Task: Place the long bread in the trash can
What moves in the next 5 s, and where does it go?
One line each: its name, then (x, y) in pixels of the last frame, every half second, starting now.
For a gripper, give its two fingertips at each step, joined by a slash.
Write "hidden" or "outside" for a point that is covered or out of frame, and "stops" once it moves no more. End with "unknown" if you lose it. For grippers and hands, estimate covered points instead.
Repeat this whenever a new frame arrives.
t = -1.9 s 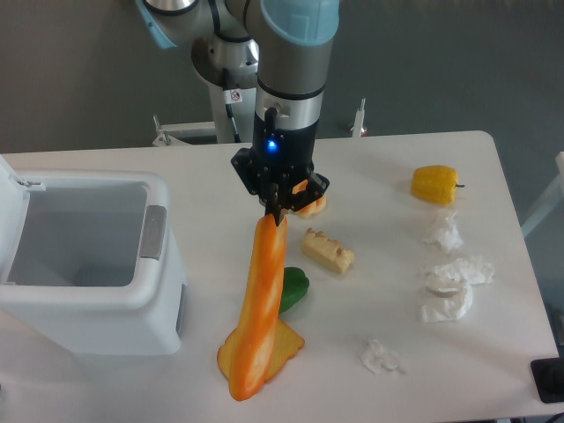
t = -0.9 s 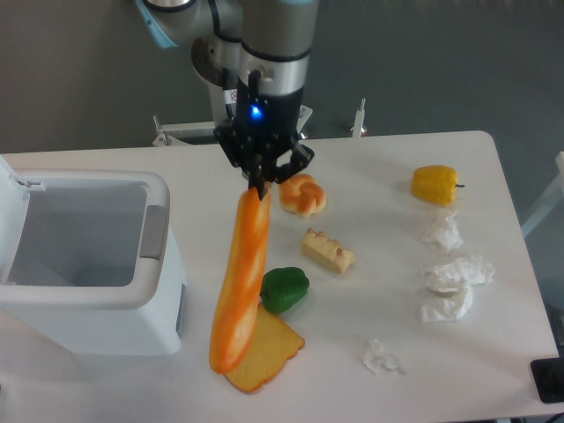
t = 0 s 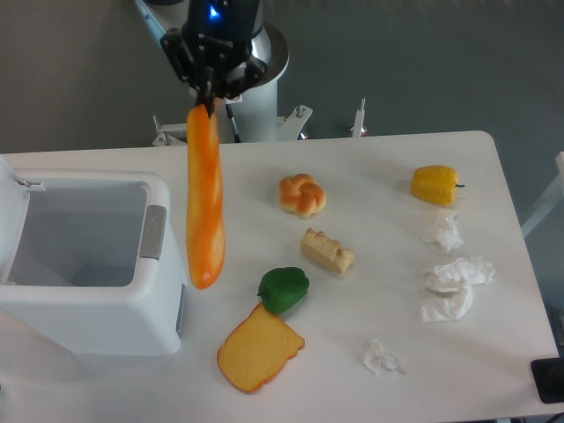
long orange baguette: (205, 196) (149, 174) (102, 170) (85, 172) (79, 177) (78, 182) (76, 186) (75, 181) stops
gripper: (207, 113)/(207, 113) (136, 89)/(136, 89) (96, 84)/(96, 84) (73, 84)/(73, 84) (68, 88)/(68, 88) (60, 101)/(60, 101) (55, 105)/(55, 105) (54, 109)/(54, 109) (41, 93)/(41, 93) stops

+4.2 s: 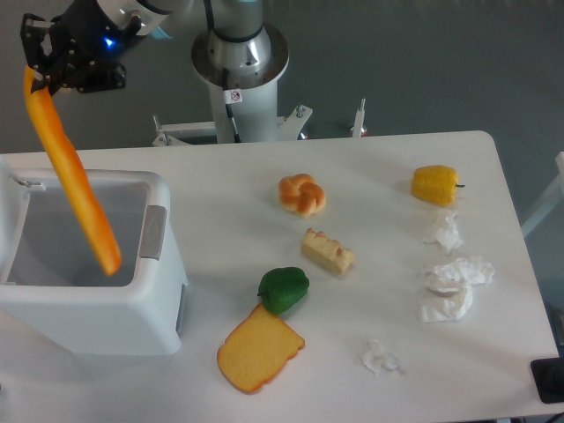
long orange baguette: (72, 174) (74, 177) (75, 179) (76, 184) (75, 192) (76, 198) (77, 201) (79, 204) (80, 208) (88, 220) (105, 267)
gripper: (37, 90)/(37, 90) (39, 94)/(39, 94) (38, 99)/(38, 99) (37, 107)/(37, 107) (35, 118)/(35, 118) (38, 126)/(38, 126) (39, 129)/(39, 129) (44, 136)/(43, 136) (44, 142)/(42, 141) (60, 149)/(43, 145) (84, 155)/(28, 141)

